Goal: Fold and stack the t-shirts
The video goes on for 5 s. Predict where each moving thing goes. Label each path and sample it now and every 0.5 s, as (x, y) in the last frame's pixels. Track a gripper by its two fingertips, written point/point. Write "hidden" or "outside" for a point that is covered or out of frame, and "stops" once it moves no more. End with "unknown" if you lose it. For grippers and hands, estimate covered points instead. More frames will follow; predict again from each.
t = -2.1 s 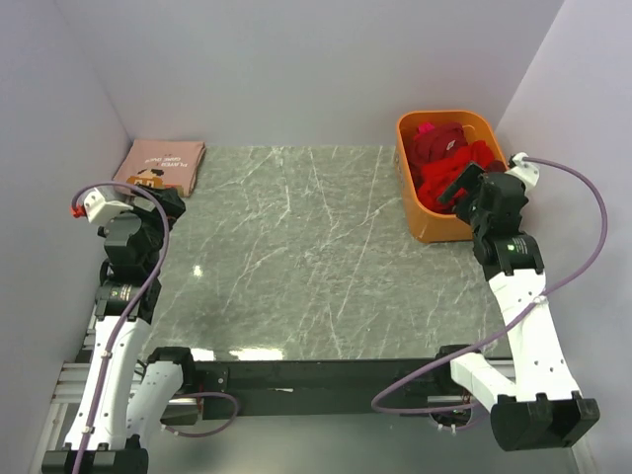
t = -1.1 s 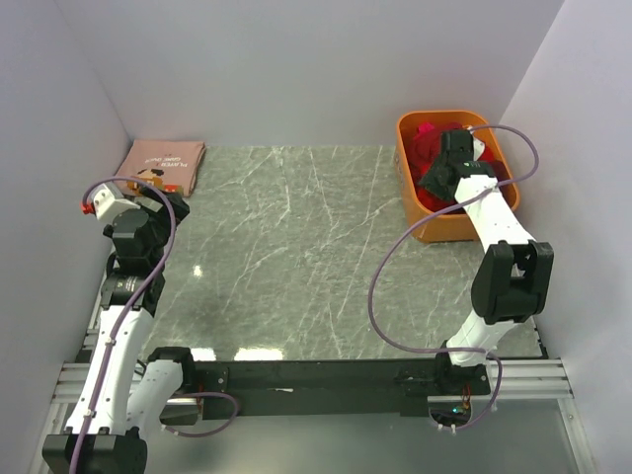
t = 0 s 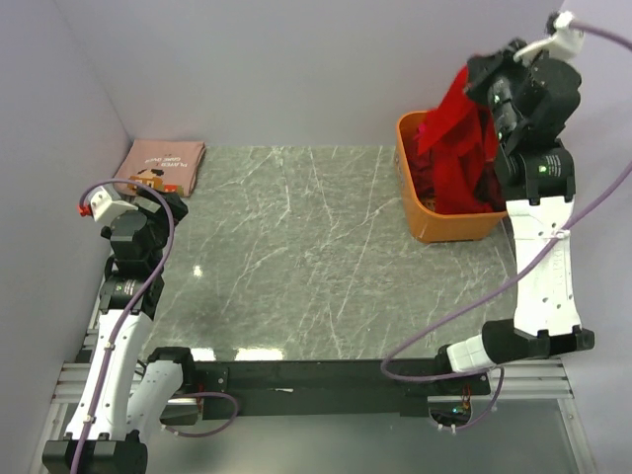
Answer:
red t-shirt: (461, 146) (356, 135) (298, 178) (295, 224) (294, 241) (290, 244) (286, 245) (281, 243) (284, 231) (290, 228) (287, 247)
robot's left gripper: (150, 218)/(174, 193) (153, 218)/(177, 193) (164, 222)/(187, 197) (206, 279)/(228, 256) (235, 291)/(241, 285) (223, 278)/(223, 278) (219, 274)/(219, 274) (217, 260)/(217, 260) (194, 215)/(194, 215) (168, 202)/(168, 202) (190, 227)/(210, 203)
robot's right gripper: (472, 57)/(472, 57) (366, 7)/(366, 7) (340, 152)/(345, 154) (337, 197)/(364, 200) (343, 209)/(370, 212) (350, 221)/(375, 224) (352, 230)/(372, 233) (360, 224)/(360, 224) (377, 182)/(377, 182) (395, 196)/(395, 196) (361, 220)/(386, 224)

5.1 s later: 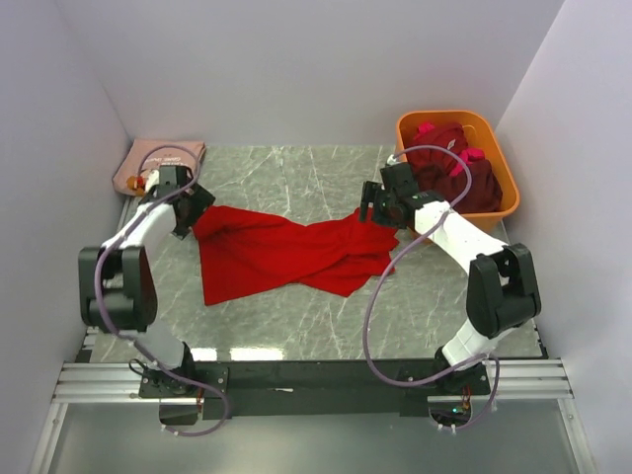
red t-shirt: (286, 252) (286, 252) (286, 252) (288, 250) (290, 248) (290, 248) (290, 248) (290, 248) (293, 246) (296, 229) (278, 208)
robot's left gripper: (189, 229)/(209, 204) (191, 294)/(210, 266) (213, 296)/(215, 293) (204, 288)/(204, 288) (191, 270)/(191, 270) (191, 270)/(191, 270) (190, 268)/(190, 268) (190, 268)/(190, 268) (190, 267)/(190, 267) (159, 206)/(159, 206) (81, 159)/(81, 159)
robot's right gripper: (360, 219)/(386, 223) (374, 243)/(400, 249) (377, 235)/(403, 243) (379, 238)/(404, 246) (379, 239)/(392, 245) (377, 237)/(389, 242) (370, 250)/(383, 255) (375, 249)/(377, 250) (377, 237)/(377, 237) (401, 175)/(401, 175) (468, 118)/(468, 118)

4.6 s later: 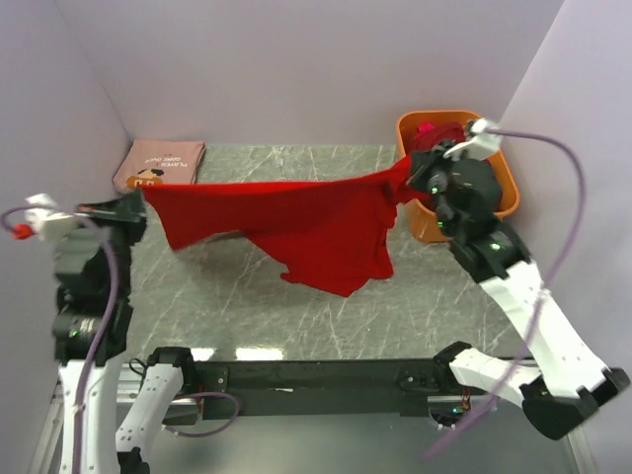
red t-shirt: (296, 223) (277, 203) (278, 185) (270, 113) (278, 215) (277, 236) (276, 245) (278, 245) (280, 246) (274, 226) (281, 208)
robot's left gripper: (138, 188)/(138, 188) (83, 141)/(83, 141) (130, 61)/(130, 61) (104, 76)/(104, 76) (176, 275)/(176, 275) (172, 295)/(172, 295) (172, 297)/(172, 297) (174, 296)/(174, 296) (174, 295)/(174, 295) (148, 236)/(148, 236) (63, 163)/(63, 163)
robot's right gripper: (414, 152)/(414, 152) (480, 107)/(480, 107) (397, 53)/(397, 53) (407, 85)/(407, 85) (368, 271)/(368, 271) (358, 303)/(358, 303) (358, 319)/(375, 319) (378, 316)/(395, 318) (381, 316)/(381, 316) (392, 241)/(392, 241) (503, 151)/(503, 151)

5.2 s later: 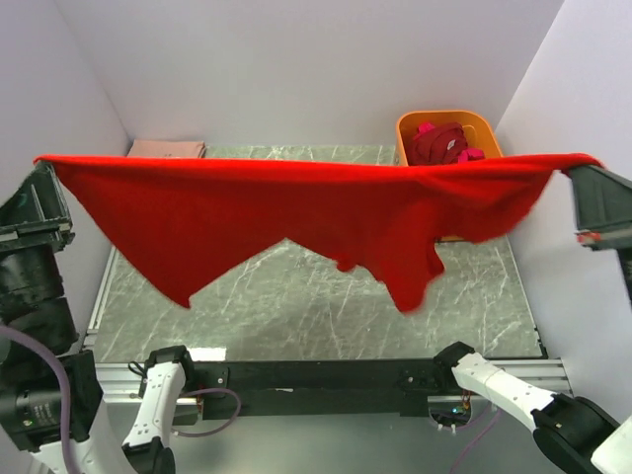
red t-shirt: (294, 208) (293, 260) (284, 281) (283, 270) (280, 276) (279, 280) (279, 281) (279, 281) (282, 280) (290, 267) (291, 260)
robot's left gripper: (43, 154)/(43, 154) (132, 152)/(132, 152) (177, 207)/(177, 207) (175, 202)/(175, 202) (171, 212)/(171, 212) (163, 213)/(163, 213) (147, 241)/(167, 218) (167, 229)/(189, 205) (186, 241)/(207, 219) (190, 236)/(209, 213) (183, 234)/(202, 209)
robot's right gripper: (568, 147)/(568, 147) (449, 132)/(449, 132) (365, 185)/(365, 185) (365, 198)/(365, 198) (369, 231)/(369, 231) (374, 253)/(374, 253) (366, 278)/(388, 285) (341, 236)/(367, 241) (351, 233)/(376, 236) (351, 213)/(375, 214) (352, 204)/(376, 204)

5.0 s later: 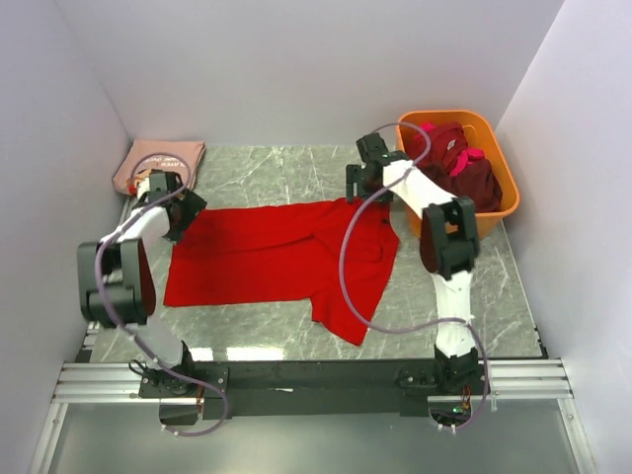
robot's left gripper: (183, 234)/(202, 209) (150, 300)/(158, 267) (157, 308)/(163, 285) (163, 289)/(163, 289) (165, 280)/(165, 280) (165, 281)/(165, 281) (165, 280)/(165, 280) (167, 276)/(167, 276) (164, 287)/(170, 266) (166, 301)/(170, 285) (170, 285)/(170, 285)
robot's right gripper: (352, 204)/(377, 204) (343, 216)/(369, 218) (345, 225)/(371, 227) (352, 253)/(378, 253) (334, 318)/(356, 304) (335, 345)/(352, 330) (353, 335)/(353, 335) (357, 297)/(357, 297) (351, 294)/(351, 294) stops

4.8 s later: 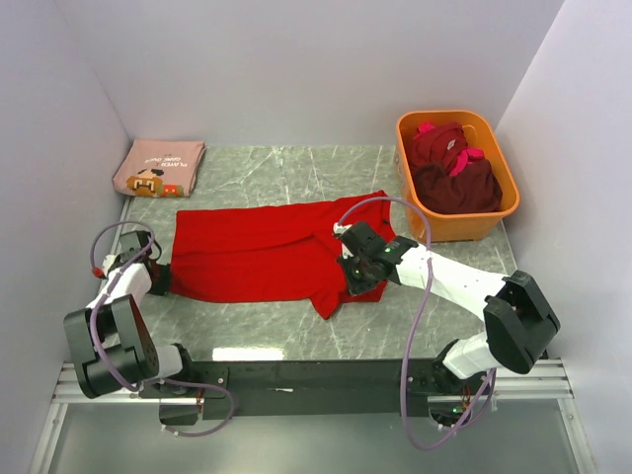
red t-shirt: (287, 253) (287, 253) (287, 253) (287, 253) (287, 253) (287, 253) (286, 254) (285, 255) (282, 253) (282, 246) (282, 241)
robot's left gripper: (169, 285)/(169, 285) (165, 282)/(165, 282) (166, 302)/(171, 284) (170, 295)/(170, 295) (166, 288)/(166, 288) (165, 313)/(174, 285) (164, 312)/(172, 289) (168, 298)/(168, 298) (169, 289)/(169, 289) (174, 272)/(174, 272) (174, 259)/(174, 259)
robot's right gripper: (350, 293)/(350, 293) (350, 292)/(350, 292) (350, 291)/(350, 291) (351, 291)/(351, 291) (351, 290)/(351, 290) (352, 289)/(352, 289) (352, 289)/(352, 289) (354, 290)/(354, 290) (354, 282)/(354, 282) (354, 232)/(354, 232) (352, 220)/(352, 220)

